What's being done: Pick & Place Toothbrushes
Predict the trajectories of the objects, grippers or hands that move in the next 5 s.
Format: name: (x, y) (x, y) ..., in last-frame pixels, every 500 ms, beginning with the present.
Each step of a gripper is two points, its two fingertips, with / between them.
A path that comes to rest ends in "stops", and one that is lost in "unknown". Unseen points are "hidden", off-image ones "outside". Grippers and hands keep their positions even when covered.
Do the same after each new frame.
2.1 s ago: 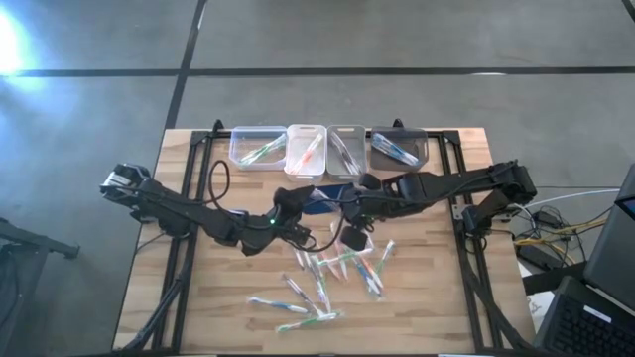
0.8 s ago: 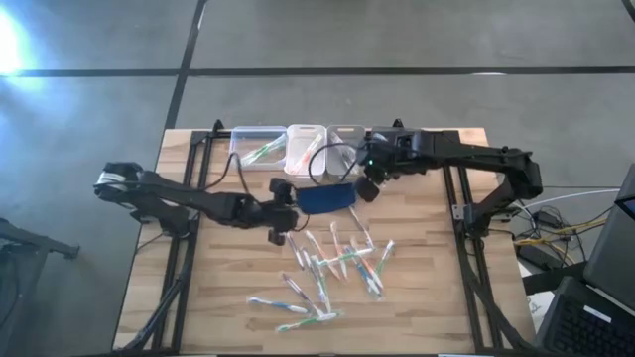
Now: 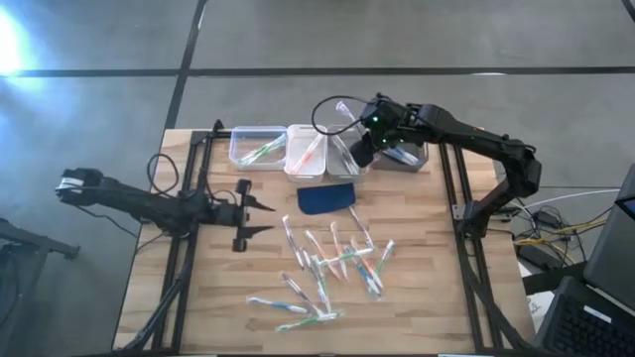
wrapped gray toothbrush: (356, 123) (344, 133) (342, 140) (341, 145) (342, 149) (344, 152) stops
robot's right gripper: (362, 142)/(363, 141) (356, 147)/(357, 146) (350, 152)/(351, 151) (350, 155)/(351, 154) (349, 157)/(350, 157) (353, 162)/(354, 161) (351, 163)/(352, 163) (349, 165)/(353, 163) (342, 158)/(350, 154) (336, 147)/(343, 143) (334, 145)/(338, 141)

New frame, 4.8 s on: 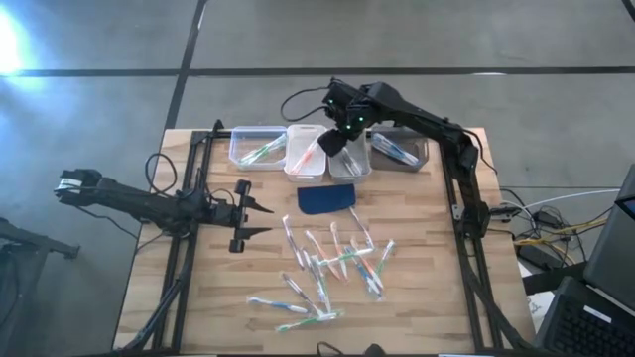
wrapped orange toothbrush: (322, 255) (322, 255) (322, 255) (322, 255) (322, 255) (322, 255) (322, 255) (322, 254) (322, 253) (318, 247) (313, 227)
robot's left gripper: (274, 212)/(272, 228) (274, 212)/(272, 228) (274, 212)/(272, 228) (274, 212)/(272, 228) (274, 211)/(272, 227) (271, 190)/(274, 205) stops
robot's right gripper: (335, 145)/(340, 141) (336, 153)/(338, 151) (335, 180)/(335, 180) (337, 207)/(338, 206) (330, 219)/(331, 216) (320, 241)/(323, 235) (318, 252)/(322, 245) (318, 251)/(321, 246) (323, 248)/(324, 246) (314, 246)/(315, 246) (315, 221)/(315, 220)

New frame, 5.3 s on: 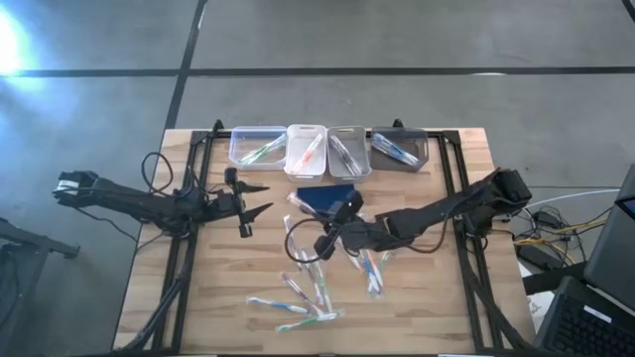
wrapped orange toothbrush: (312, 212) (307, 224) (308, 226) (304, 228) (303, 229) (303, 229) (303, 229) (303, 227) (296, 202) (300, 177) (307, 154)
robot's left gripper: (270, 188)/(273, 202) (271, 192)/(273, 208) (272, 203)/(271, 219) (282, 210)/(280, 227) (309, 221)/(306, 238) (317, 223)/(314, 237) (317, 231)/(317, 233) (317, 232)/(317, 234) (309, 204)/(309, 207) (296, 171)/(297, 173) (297, 155)/(298, 157)
robot's right gripper: (314, 212)/(315, 212) (305, 221)/(305, 220) (304, 223)/(304, 223) (299, 225)/(299, 225) (299, 226)/(299, 225) (298, 226)/(299, 226) (298, 226)/(299, 226) (301, 228)/(304, 218) (361, 207)/(371, 195) (397, 192)/(406, 185) (401, 180)/(407, 175)

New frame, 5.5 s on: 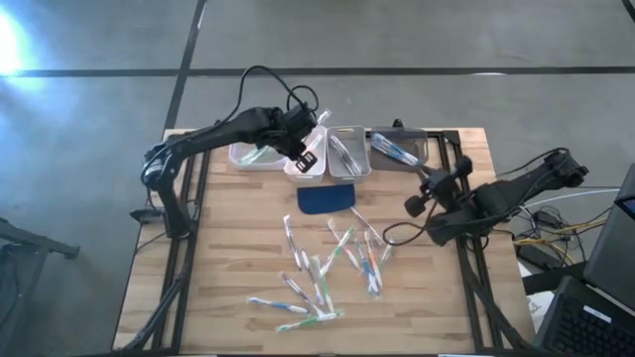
wrapped orange toothbrush: (314, 130) (311, 129) (310, 131) (309, 139) (309, 144) (308, 146) (307, 149) stops
robot's left gripper: (298, 148)/(299, 149) (297, 145)/(299, 146) (298, 148)/(300, 149) (298, 153)/(299, 154) (297, 157)/(298, 157) (297, 158)/(298, 159) (296, 159)/(298, 159) (294, 163)/(295, 164) (294, 160)/(299, 163) (293, 157)/(300, 162) (291, 155)/(297, 160)

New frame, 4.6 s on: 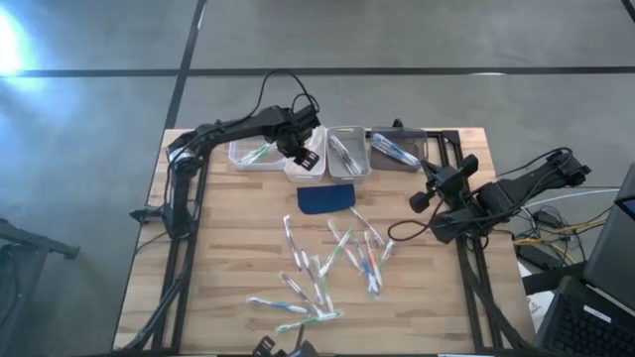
robot's left gripper: (294, 156)/(301, 161) (291, 156)/(297, 162) (298, 166)/(303, 174) (306, 199)/(309, 208) (312, 214)/(314, 224) (306, 220)/(308, 230) (288, 231)/(289, 237) (275, 227)/(277, 233) (267, 226)/(268, 232) stops
robot's right gripper: (422, 161)/(422, 161) (422, 161)/(422, 161) (422, 161)/(422, 161) (421, 161)/(422, 161) (421, 162)/(421, 162) (414, 168)/(414, 168) (377, 197)/(378, 197) (348, 248)/(348, 248) (335, 278)/(334, 272) (333, 313)/(331, 300) (332, 322)/(330, 309)

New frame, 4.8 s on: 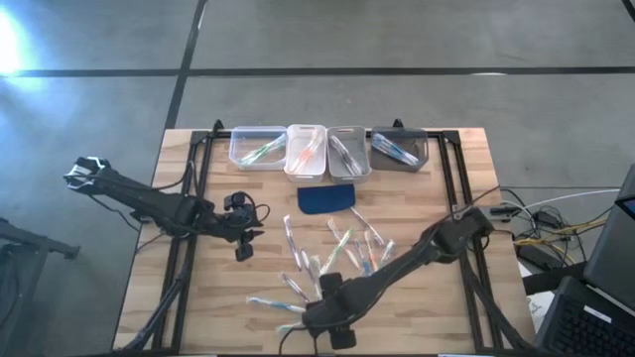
wrapped green toothbrush: (309, 321) (309, 321) (308, 319) (311, 303) (321, 272) (332, 247) (338, 237) (340, 239) (340, 242) stops
robot's left gripper: (263, 225)/(264, 231) (262, 225)/(264, 231) (262, 225)/(264, 231) (262, 225)/(263, 231) (265, 223)/(266, 230) (283, 214)/(285, 226) (302, 210)/(305, 228) (316, 225)/(317, 244) (337, 230)/(338, 250) (340, 233)/(340, 250) (340, 241)/(340, 245)
robot's right gripper: (332, 321)/(330, 307) (334, 319)/(332, 309) (334, 316)/(334, 315) (342, 304)/(342, 302) (353, 275)/(353, 273) (352, 252)/(352, 250) (346, 236)/(346, 234) (345, 239)/(345, 237) stops

